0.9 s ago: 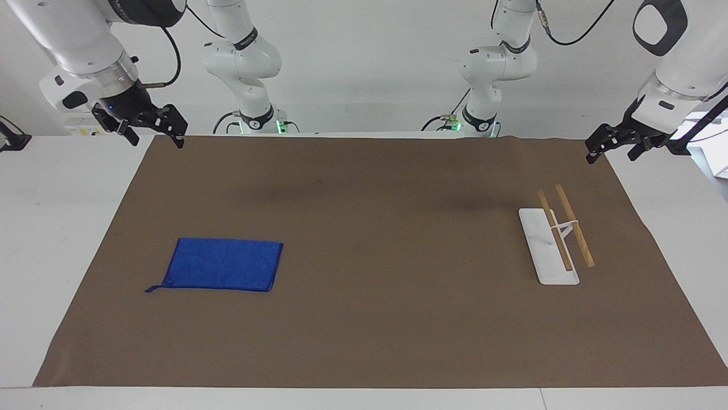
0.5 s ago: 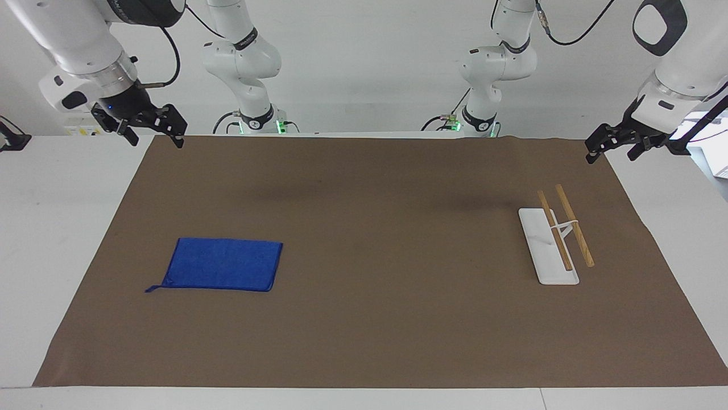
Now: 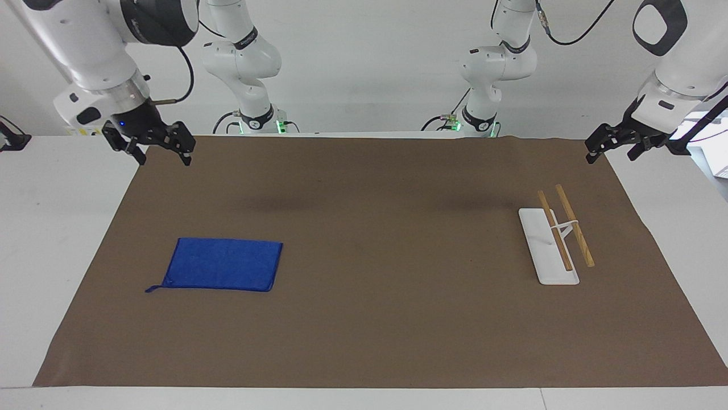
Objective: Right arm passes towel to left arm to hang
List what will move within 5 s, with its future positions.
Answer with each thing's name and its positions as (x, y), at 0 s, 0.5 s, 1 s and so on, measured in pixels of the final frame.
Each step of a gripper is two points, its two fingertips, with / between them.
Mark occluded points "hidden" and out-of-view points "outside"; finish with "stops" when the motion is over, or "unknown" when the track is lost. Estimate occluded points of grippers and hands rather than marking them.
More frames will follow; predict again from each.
blue towel: (223, 264) (223, 264) (223, 264) (223, 264) (224, 265) (234, 261) (296, 236) (378, 204) (440, 183) (462, 177) (468, 178)
robot's left gripper: (592, 160)/(630, 157) (592, 160)/(630, 157) (592, 160)/(630, 157) (592, 160)/(630, 157) (591, 160)/(630, 157) (591, 162)/(630, 159) (591, 163)/(630, 160) (589, 163)/(626, 160) (567, 173)/(595, 163) (560, 187)/(573, 168) (529, 188)/(536, 164)
robot's right gripper: (143, 156)/(185, 157) (193, 241)/(229, 241) (204, 263)/(237, 263) (210, 265)/(241, 265) (220, 266)/(234, 266) (226, 260)/(228, 260) (286, 234)/(288, 234) (368, 204)/(369, 204) (429, 183)/(430, 184) (451, 176)/(452, 177) (454, 177)/(455, 178)

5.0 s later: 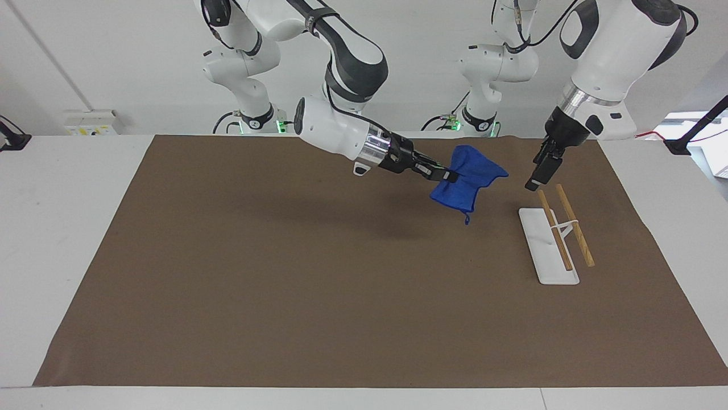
blue towel: (468, 178) (468, 178) (466, 178) (477, 186) (524, 199) (555, 207) (571, 218) (577, 222) (571, 223) (565, 223) (558, 226)
robot's left gripper: (531, 188)/(537, 164) (507, 180)/(512, 156) (495, 180)/(496, 171) (506, 176)/(506, 175) (568, 179)/(569, 178) (594, 184)/(594, 183) (626, 206)/(626, 206) (637, 218)/(637, 217) (626, 222)/(627, 222) (610, 232)/(611, 231) (636, 226)/(660, 214)
robot's right gripper: (454, 177)/(455, 178) (454, 177)/(455, 178) (454, 178)/(455, 179) (453, 177)/(455, 179) (410, 197)/(431, 203) (292, 235)/(327, 237) (210, 194)/(253, 201) (155, 149)/(200, 155) (137, 147)/(181, 151) (143, 142)/(186, 145) (145, 143)/(188, 146)

